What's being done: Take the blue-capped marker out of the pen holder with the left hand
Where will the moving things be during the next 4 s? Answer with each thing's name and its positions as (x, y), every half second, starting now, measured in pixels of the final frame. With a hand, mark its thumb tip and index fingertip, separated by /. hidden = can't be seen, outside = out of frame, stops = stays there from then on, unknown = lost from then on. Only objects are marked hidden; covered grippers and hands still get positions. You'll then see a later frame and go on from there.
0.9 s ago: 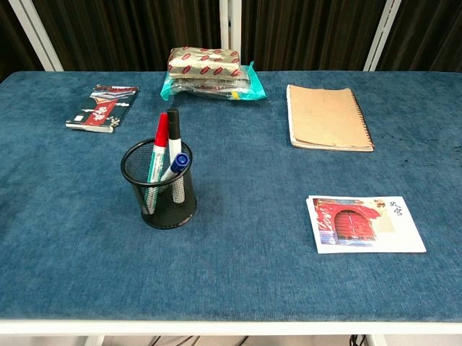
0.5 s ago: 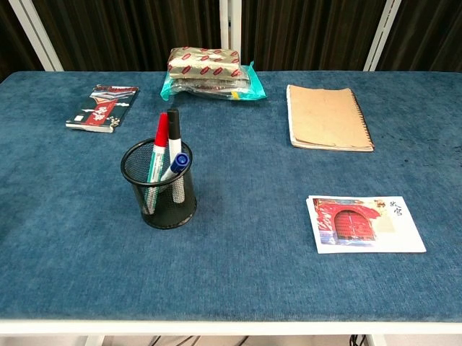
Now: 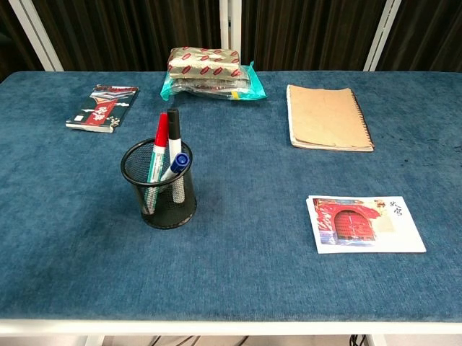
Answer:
blue-capped marker: (164, 180) (164, 180) (164, 180) (163, 181) (162, 180) (154, 160) (117, 64) (104, 100) (123, 135)
left robot hand: outside (103, 195)/(162, 121) (166, 186)/(212, 141) (169, 187)/(195, 166) (178, 172)/(178, 166) (185, 157)/(181, 152) outside (114, 78)/(110, 72) (107, 89)/(124, 18)

